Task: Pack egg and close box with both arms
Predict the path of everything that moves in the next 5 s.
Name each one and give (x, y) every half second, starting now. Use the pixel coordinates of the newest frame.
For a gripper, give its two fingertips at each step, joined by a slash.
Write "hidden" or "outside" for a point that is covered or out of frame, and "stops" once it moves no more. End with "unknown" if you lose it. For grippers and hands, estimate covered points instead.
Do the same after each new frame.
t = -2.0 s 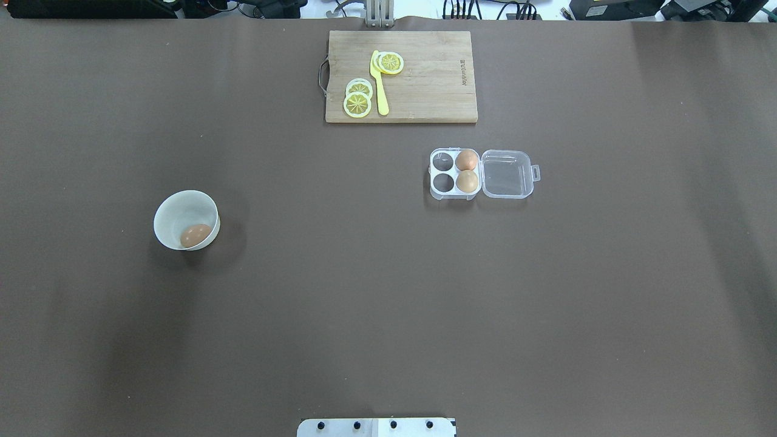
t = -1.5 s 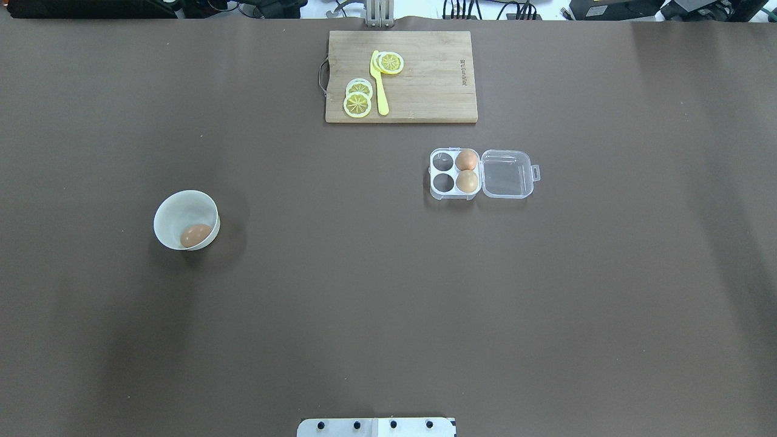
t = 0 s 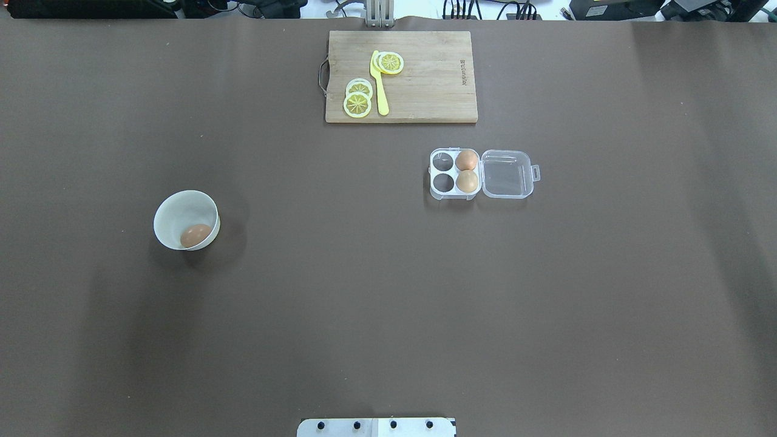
brown egg: (194, 234) (194, 234) (194, 234) (194, 234) (194, 234) (194, 234) (194, 234) (194, 234) (194, 234) (194, 233) (208, 223)
robot's left gripper: outside (34, 143)/(65, 163) (129, 169)/(155, 191) (164, 198)/(182, 216) (175, 211)/(192, 228) (182, 214)/(198, 229) (186, 216)/(202, 231) (188, 220)/(203, 236) stops

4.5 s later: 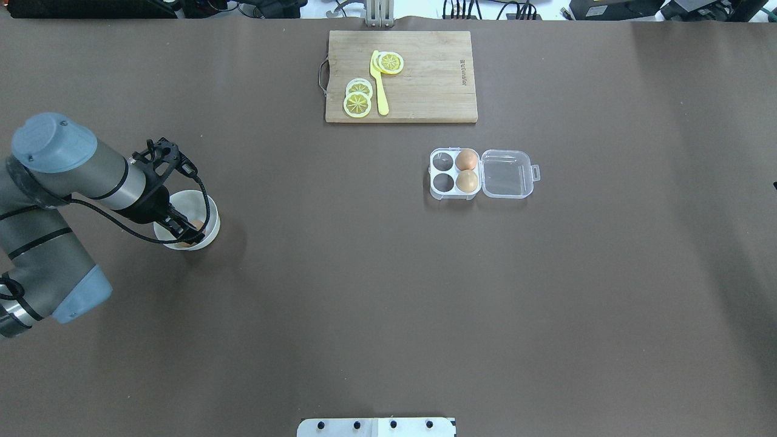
brown egg: (193, 233) (208, 223) (223, 213) (257, 200) (341, 178) (379, 170) (408, 181) (423, 186) (458, 175) (455, 168) hidden
robot's left gripper: (186, 221)/(202, 237) (186, 224)/(201, 235) (201, 213)/(216, 223) (264, 178)/(280, 188) (345, 160)/(363, 170) (384, 164)/(403, 174) (405, 177)/(425, 190) (416, 176)/(435, 191) (448, 167)/(467, 183) (446, 157)/(465, 172) (438, 161)/(457, 174)
robot's right gripper: outside outside (776, 186)/outside (768, 178)/outside (747, 173)/outside (745, 172)/outside (746, 171)/outside (745, 170)/outside stops

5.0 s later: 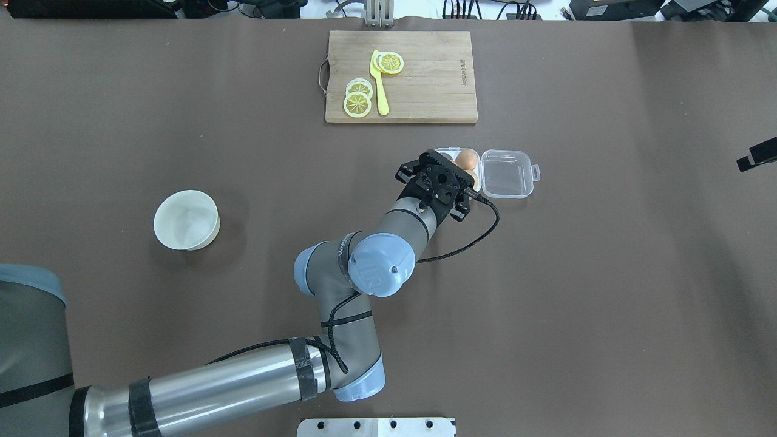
robot's left gripper: (439, 161)/(458, 175) (438, 158)/(457, 171) (437, 154)/(456, 166) (439, 158)/(457, 171) (441, 157)/(461, 171) (435, 140)/(472, 167) (422, 109)/(461, 132) (385, 110)/(423, 126) (379, 135)/(406, 145) (394, 155)/(394, 156) (401, 158)/(401, 158)
robot's right gripper: (741, 166)/outside (742, 167)/outside (742, 168)/outside (742, 168)/outside (742, 167)/outside (741, 165)/outside (702, 137)/(745, 141) (608, 137)/(650, 144) (569, 154)/(610, 158) (566, 161)/(607, 165) (565, 162)/(606, 169)

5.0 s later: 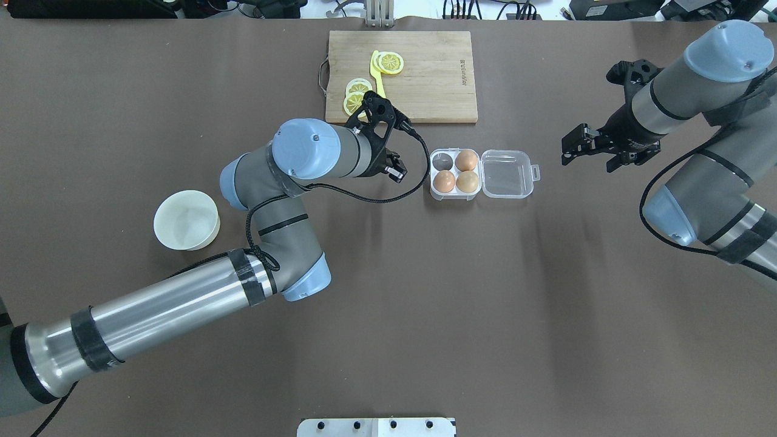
robot's left gripper: (401, 158)/(401, 158) (403, 165)/(403, 165) (421, 172)/(421, 172) (431, 169)/(431, 169) (422, 148)/(422, 148) stops
robot's right gripper: (565, 162)/(606, 169) (559, 167)/(600, 174) (548, 167)/(589, 174) (546, 167)/(586, 174) (540, 163)/(580, 171) (535, 166)/(573, 173) (537, 172)/(561, 178) (538, 172)/(556, 177) (537, 173)/(553, 177) (546, 167)/(559, 171) (554, 176)/(560, 176)

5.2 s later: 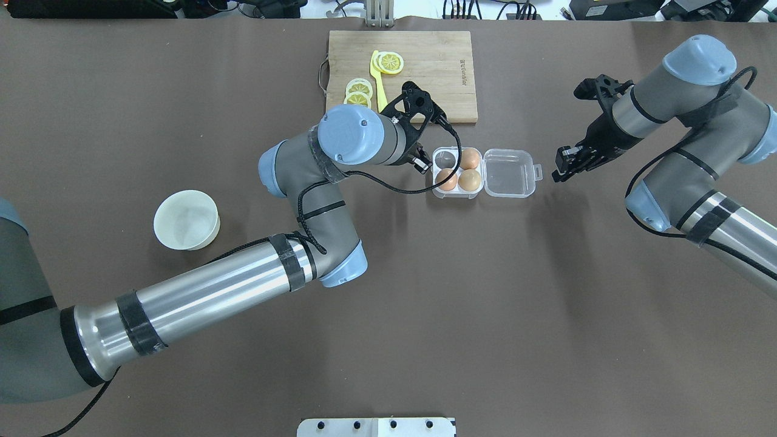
brown egg: (447, 181) (447, 181) (447, 181) (447, 181) (443, 181) (436, 181) stops
clear plastic egg box: (486, 172) (486, 172) (486, 172) (486, 172) (481, 172) (474, 171) (471, 167) (466, 164) (464, 162) stops
robot's left gripper: (419, 146)/(419, 146) (418, 146)/(418, 146) (417, 145)/(417, 145) (417, 146)/(417, 146) (417, 146)/(417, 146) (415, 146)/(415, 146) (400, 141)/(400, 141) (399, 152)/(399, 152) (405, 163)/(405, 163) stops
robot's right gripper: (557, 179)/(562, 179) (558, 178)/(558, 178) (551, 174)/(551, 174) (542, 169)/(542, 169) (537, 168)/(537, 168) (530, 161)/(530, 161) (525, 150)/(525, 150) (519, 142)/(519, 142) (511, 137)/(511, 137) (503, 131)/(503, 131) (489, 124)/(489, 124)

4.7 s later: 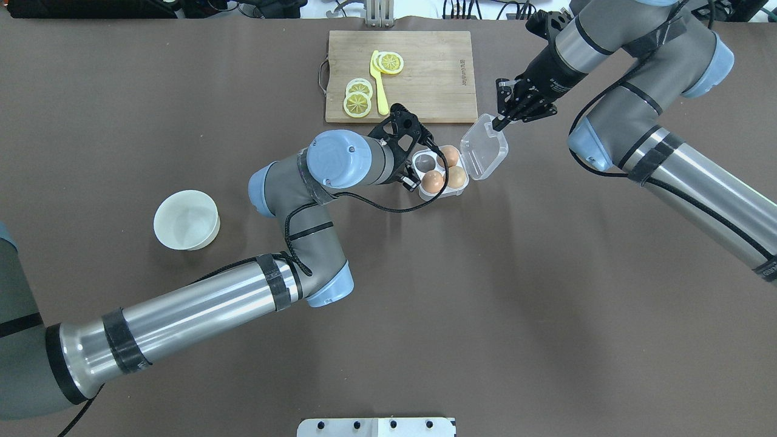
clear plastic egg box: (461, 159) (459, 159) (457, 161) (453, 164) (450, 165) stops
robot's left gripper: (408, 163)/(408, 163) (408, 163)/(408, 163) (408, 162)/(408, 162) (409, 162)/(409, 162) (409, 163)/(409, 163) (411, 163)/(411, 163) (414, 156)/(414, 156) (371, 141)/(371, 141) (260, 99)/(260, 99) (121, 74)/(121, 74) (24, 105)/(24, 105)
robot's right gripper: (497, 127)/(497, 127) (483, 122)/(483, 122) (471, 127)/(471, 127) (458, 133)/(458, 133) (443, 137)/(443, 137) (425, 124)/(425, 124) (470, 94)/(470, 94) (556, 81)/(556, 81) (647, 97)/(647, 97) (740, 131)/(740, 131) outside

